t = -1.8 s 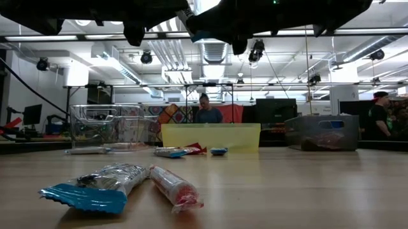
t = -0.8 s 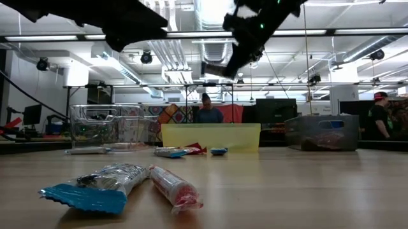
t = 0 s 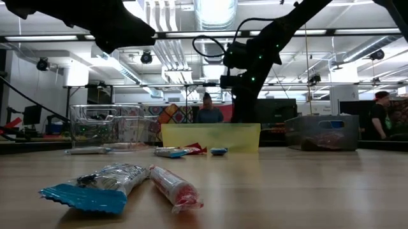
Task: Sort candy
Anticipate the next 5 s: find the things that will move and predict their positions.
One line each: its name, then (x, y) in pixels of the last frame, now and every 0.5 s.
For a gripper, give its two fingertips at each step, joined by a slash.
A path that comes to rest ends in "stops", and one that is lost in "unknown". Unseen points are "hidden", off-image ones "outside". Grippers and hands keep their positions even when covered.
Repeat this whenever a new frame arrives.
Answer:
silver and blue candy bar: (226, 135) (222, 145) stops
robot's left gripper: (154, 41)/(154, 34) (154, 41)/(154, 34) (153, 42)/(154, 34) (143, 25)/(134, 10) (77, 48)/(53, 18) outside outside outside outside (85, 64)/(85, 64) (123, 71)/(123, 71)
robot's right gripper: (232, 124)/(233, 124) (227, 104)/(230, 106) (232, 63)/(234, 70) (265, 46)/(260, 57) (281, 31)/(273, 46) (281, 30)/(273, 45) (281, 31)/(273, 45) (281, 30)/(272, 45) (273, 31)/(265, 46) (222, 27)/(221, 44) (210, 28)/(212, 42)

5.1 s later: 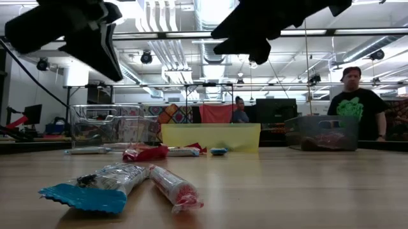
red candy packet: (145, 154) (145, 154) (145, 154) (146, 154) (147, 152) (147, 152) (147, 154) (147, 155) (149, 156) (152, 155) (171, 133)
robot's left gripper: (120, 79)/(120, 79) (131, 103)/(131, 103) (143, 117)/(143, 117) (142, 138)/(141, 141) (141, 153)/(141, 154) (144, 144)/(144, 144) (157, 130)/(157, 130) (142, 149)/(142, 149) (139, 160)/(139, 160) (142, 160)/(142, 160) (142, 133)/(142, 133)
robot's right gripper: (214, 38)/(215, 51) (218, 51)/(220, 62) (216, 49)/(218, 60) (215, 49)/(217, 60) (215, 49)/(218, 60) (213, 58)/(217, 70) (193, 104)/(203, 118) (185, 112)/(198, 130) (156, 137)/(174, 156) (158, 143)/(167, 152) (172, 136)/(172, 136)

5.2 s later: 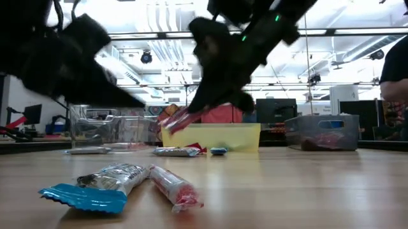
red candy packet: (183, 118) (254, 85) (307, 112) (310, 132) (316, 139) stops
robot's left gripper: (142, 106)/(142, 106) (143, 37)/(143, 37) (141, 42)/(141, 42) stops
robot's right gripper: (191, 112)/(191, 112) (256, 79)/(256, 79) (308, 105)/(308, 105) (305, 121)/(305, 121) (312, 125)/(313, 125) (313, 127)/(315, 127) (312, 127)/(313, 127) (312, 128)/(317, 128) (305, 121)/(310, 121) (309, 103)/(314, 103) (310, 88)/(314, 93)

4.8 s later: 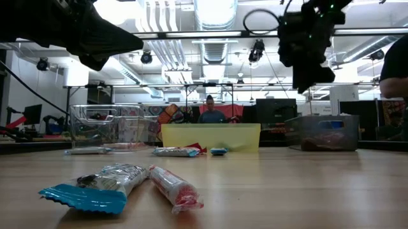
pink candy roll: hidden hidden hidden hidden hidden hidden hidden (354, 112) (193, 40) (163, 4) (157, 8)
robot's left gripper: (141, 44)/(141, 44) (141, 44)/(141, 44) (142, 44)/(142, 44) (146, 24)/(146, 24) (143, 13)/(143, 13) (142, 13)/(142, 13) (142, 12)/(142, 12) (139, 3)/outside (151, 22)/(144, 5) (160, 3)/outside outside
robot's right gripper: (295, 88)/(299, 92) (337, 87)/(339, 91) (366, 69)/(378, 80) outside outside outside outside (359, 112)/(359, 112) (203, 49)/(203, 49) (167, 0)/(167, 0) (167, 4)/(167, 4)

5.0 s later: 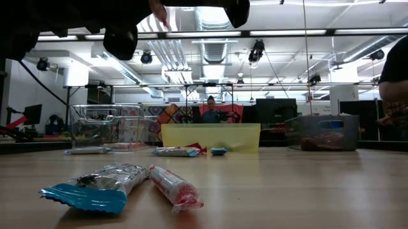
pink candy roll: (157, 8) (151, 3) (132, 11) (127, 50) (121, 90) (119, 120) (120, 139) (121, 145) stops
robot's left gripper: outside outside (144, 1)/outside (118, 60)/(118, 60) (124, 95)/(124, 95) (118, 122)/(117, 122) (117, 134)/(116, 134) (122, 120)/(121, 121) (131, 60)/(132, 57) (140, 18)/(137, 10) (157, 56)/(153, 52)
robot's right gripper: (167, 4)/(167, 4) (172, 0)/(175, 6) (197, 4)/(201, 11) (197, 6)/(201, 13) (198, 8)/(201, 14) (201, 14)/(204, 20) (201, 15)/(205, 22) (201, 15)/(205, 22) (213, 24)/(215, 30) (229, 26)/(231, 32) (265, 42)/(265, 47)

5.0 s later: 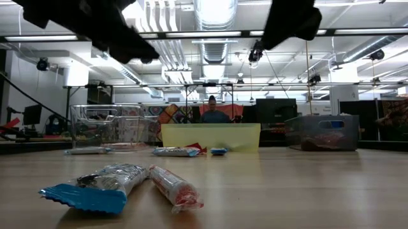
silver and blue candy bar: (176, 152) (176, 152) (176, 152) (175, 152) (173, 149) (174, 127) (174, 104) (184, 82) (189, 103) (193, 120) (194, 134)
robot's left gripper: (157, 56)/(153, 52) (170, 121)/(168, 124) (180, 142)/(175, 152) (179, 150)/(175, 158) (175, 156)/(165, 158) (167, 162)/(157, 166) (162, 145)/(160, 146) (193, 64)/(193, 64) (202, 94)/(202, 95) (201, 117)/(201, 118) (199, 117)/(201, 118)
robot's right gripper: (265, 42)/(265, 47) (273, 52)/(274, 55) (272, 52)/(273, 54) (270, 51)/(271, 54) (272, 55)/(273, 58) (272, 56)/(272, 58) (271, 55)/(271, 58) (271, 55)/(271, 58) (271, 56)/(272, 58) (270, 58)/(270, 60) (267, 55)/(267, 58)

